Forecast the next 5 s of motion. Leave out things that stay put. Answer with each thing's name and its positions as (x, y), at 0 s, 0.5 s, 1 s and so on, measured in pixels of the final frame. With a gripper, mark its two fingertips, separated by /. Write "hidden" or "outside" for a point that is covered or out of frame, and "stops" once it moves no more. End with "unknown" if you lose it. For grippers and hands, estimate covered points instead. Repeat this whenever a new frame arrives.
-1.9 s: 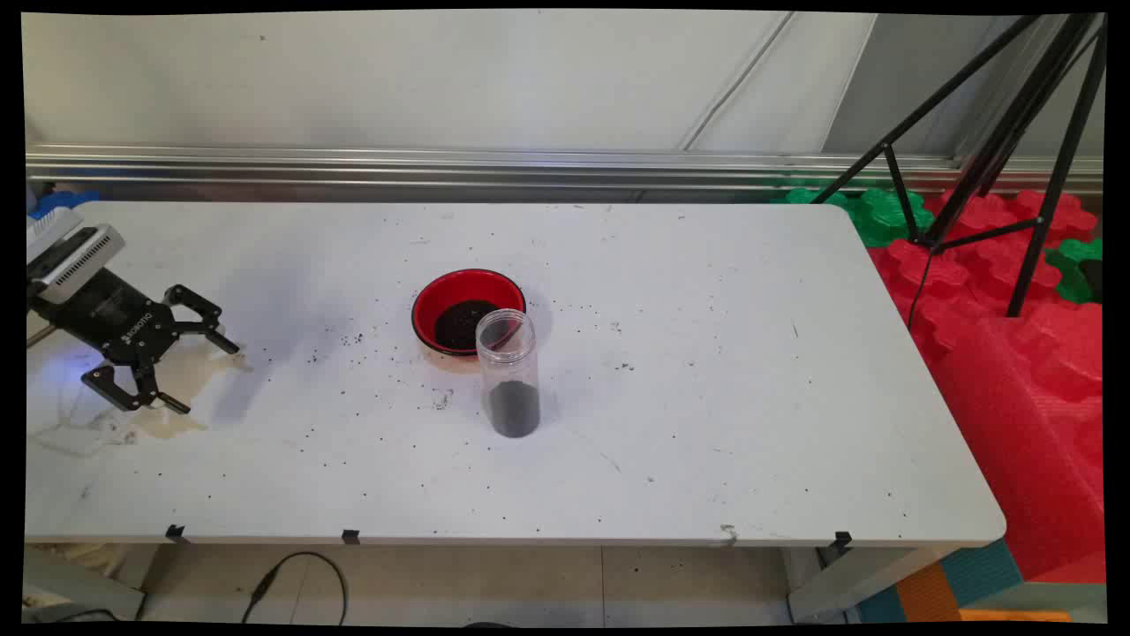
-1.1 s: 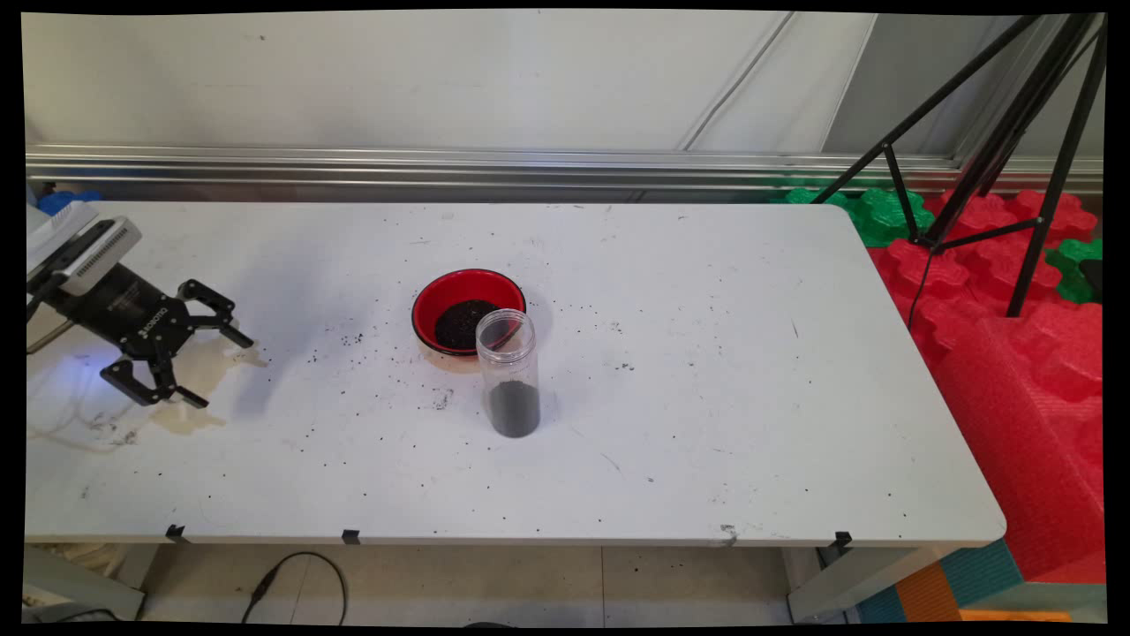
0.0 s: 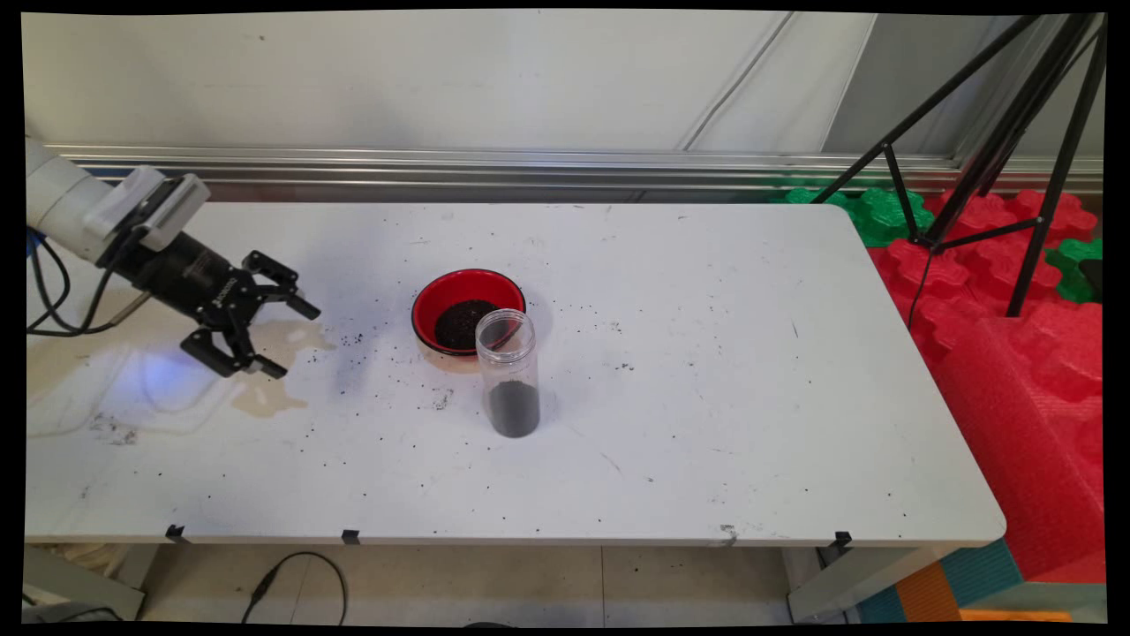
black two-finger gripper: (286, 375)/(320, 314) (323, 370)/(356, 310) (359, 371)/(392, 310) (396, 374)/(428, 312) (432, 377)/(463, 315) (461, 383)/(492, 321) (480, 391)/(509, 329) (492, 398)/(520, 335) (497, 402)/(523, 338) (501, 407)/(526, 342) (505, 409)/(529, 344)

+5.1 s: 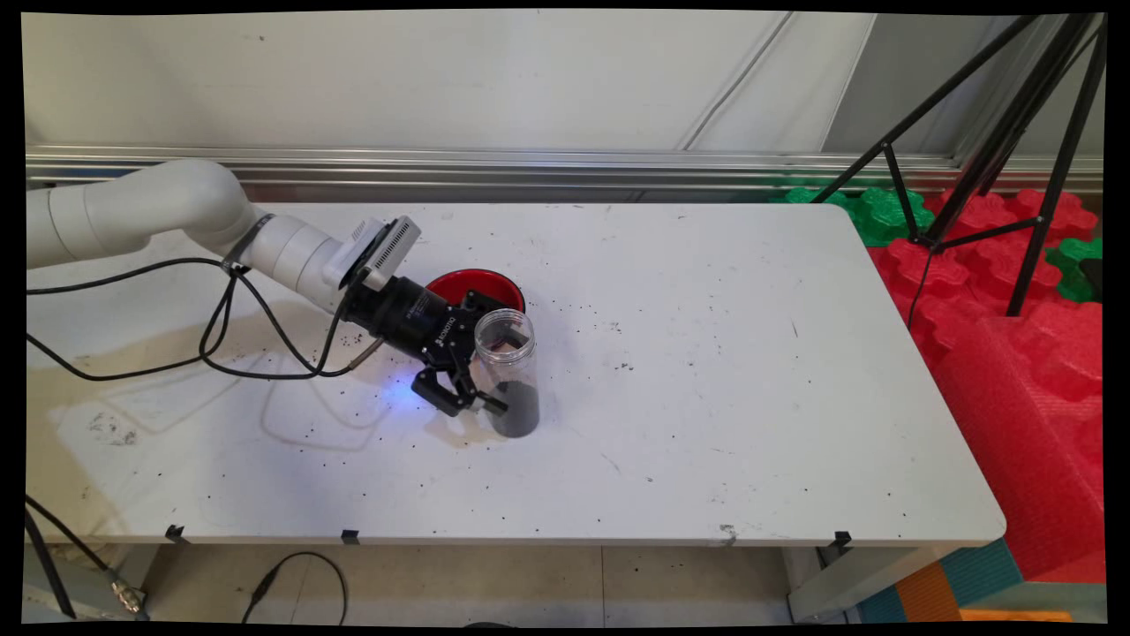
clear plastic jar: (508, 373) (510, 374) (512, 376) (512, 376) (512, 367) (520, 339) (529, 295) (538, 244) (547, 193) (539, 166) (530, 140)
black two-finger gripper: (507, 410)/(530, 345) (515, 406)/(532, 351) (523, 402)/(535, 358) (524, 401)/(535, 359) (526, 392)/(537, 349) (532, 364)/(543, 324) (542, 319)/(551, 281) (554, 267)/(560, 231) (565, 216)/(569, 180) (557, 187)/(558, 153) (549, 159)/(547, 125)

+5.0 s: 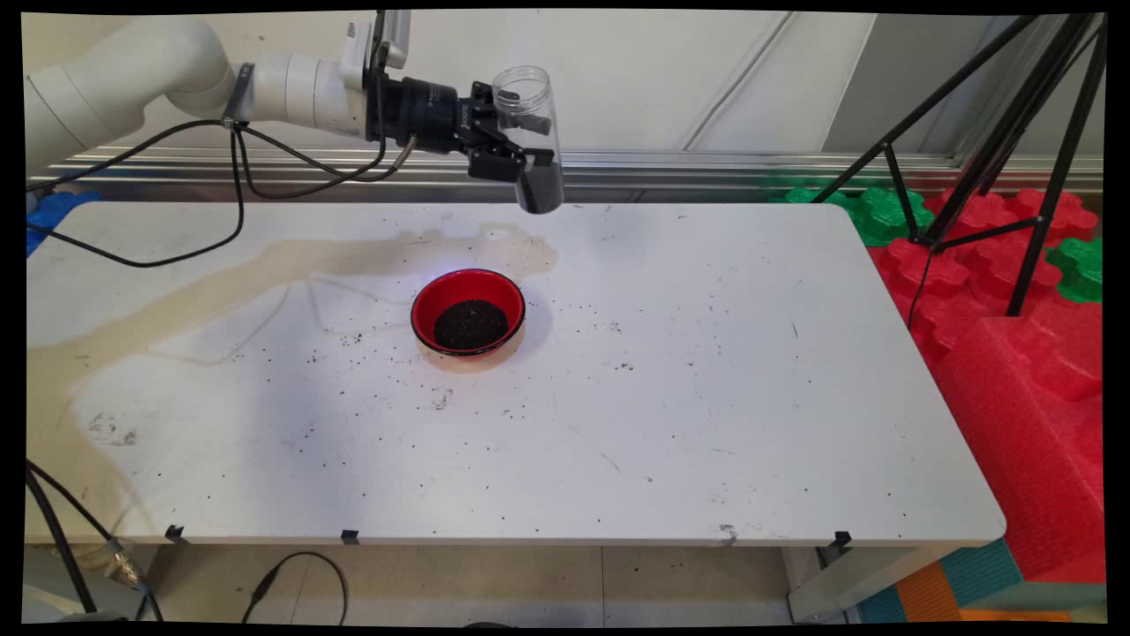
clear plastic jar: (530, 140) (509, 140) (493, 149) (482, 158) (475, 163) (467, 174) (465, 185) (463, 197) (464, 206) (464, 215) (466, 221)
black two-finger gripper: (549, 159)/(547, 125) (530, 160)/(527, 128) (514, 167)/(510, 137) (501, 174)/(499, 143) (494, 180)/(491, 147) (486, 195)/(489, 158) (483, 210)/(489, 170) (481, 222)/(489, 181) (480, 229)/(492, 190) (482, 234)/(494, 198) (482, 236)/(496, 204)

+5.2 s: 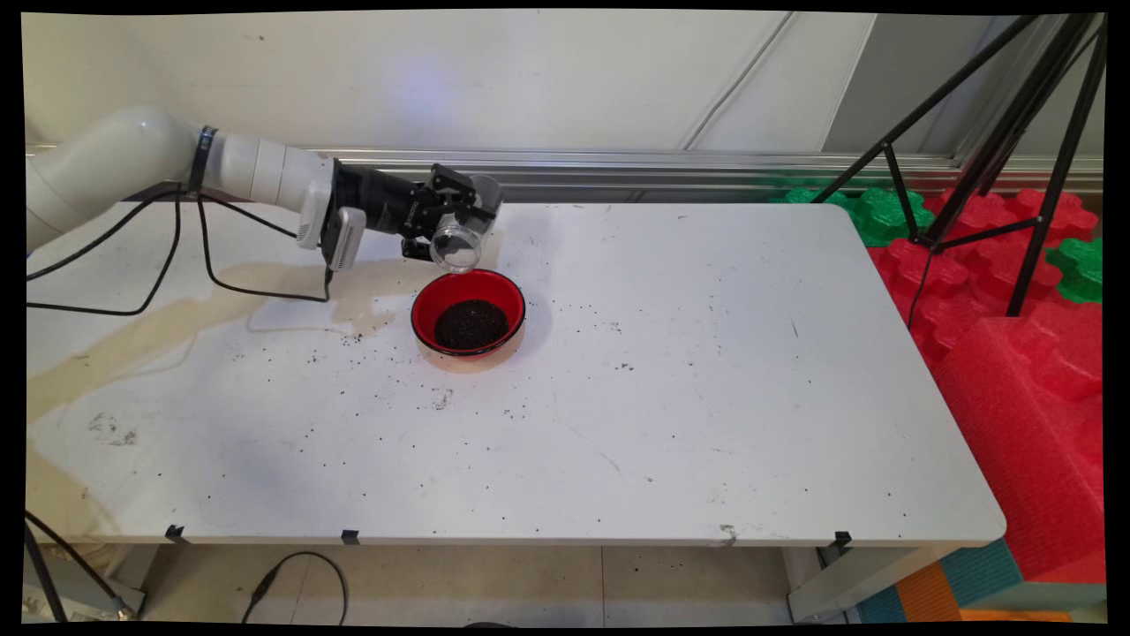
clear plastic jar: (466, 223) (467, 224) (469, 222) (471, 218) (474, 213) (477, 208) (481, 203) stops
black two-finger gripper: (482, 237)/(496, 207) (483, 235)/(496, 209) (485, 231)/(496, 209) (489, 225)/(495, 206) (493, 220)/(497, 205) (498, 213)/(502, 203) (502, 209)/(505, 202) stops

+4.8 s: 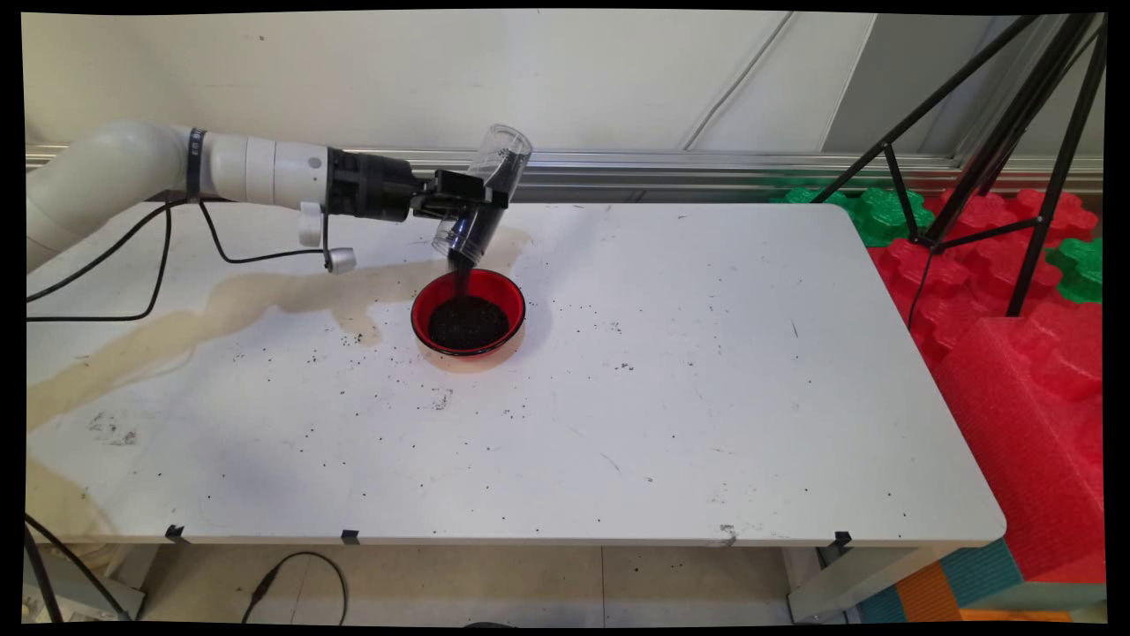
clear plastic jar: (484, 196) (483, 195) (483, 194) (482, 192) (482, 189) (484, 186) (483, 179) (481, 173) (480, 168) (481, 159) (479, 150)
black two-finger gripper: (505, 203)/(507, 201) (504, 203)/(506, 202) (504, 202)/(506, 203) (503, 201)/(505, 203) (503, 200)/(505, 203) (503, 196)/(505, 200) (503, 189)/(504, 194) (500, 183)/(502, 188) (500, 177)/(503, 184) (498, 167)/(503, 176) (496, 157)/(502, 168)

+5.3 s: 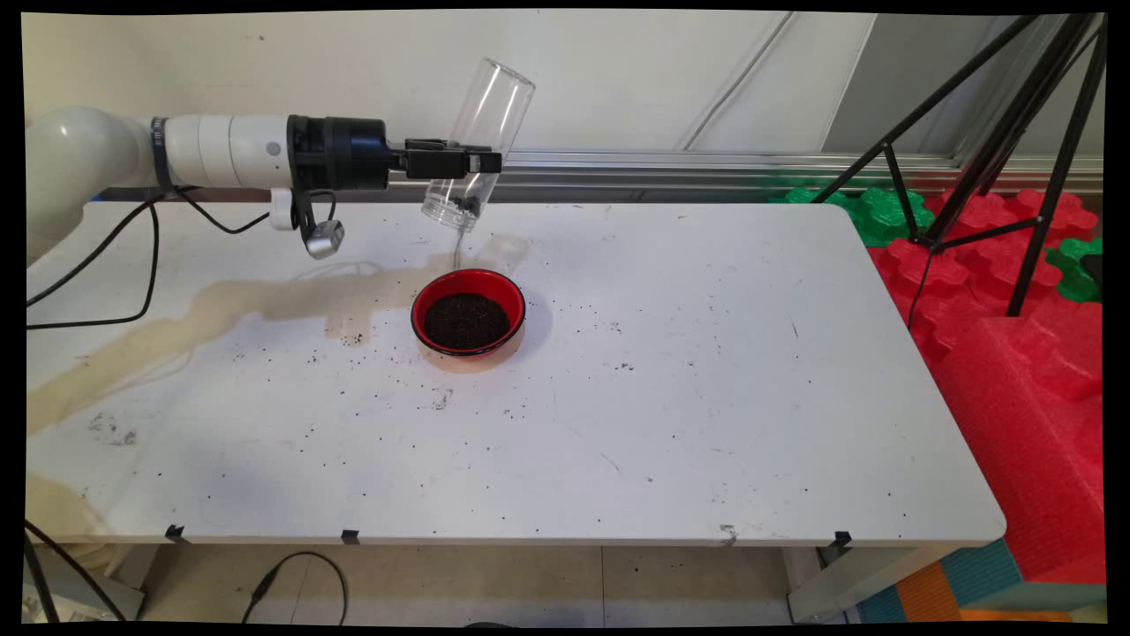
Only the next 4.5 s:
clear plastic jar: (478, 145) (476, 137) (473, 129) (470, 127) (466, 133) (462, 140) (457, 148) (454, 156) (454, 162) (454, 168)
black two-finger gripper: (494, 152)/(501, 164) (490, 142)/(498, 158) (488, 134)/(495, 152) (484, 131)/(493, 148) (480, 138)/(488, 152) (477, 148)/(484, 153) (472, 163)/(482, 152) (469, 178)/(481, 152) (466, 191)/(482, 152) (464, 204)/(483, 152)

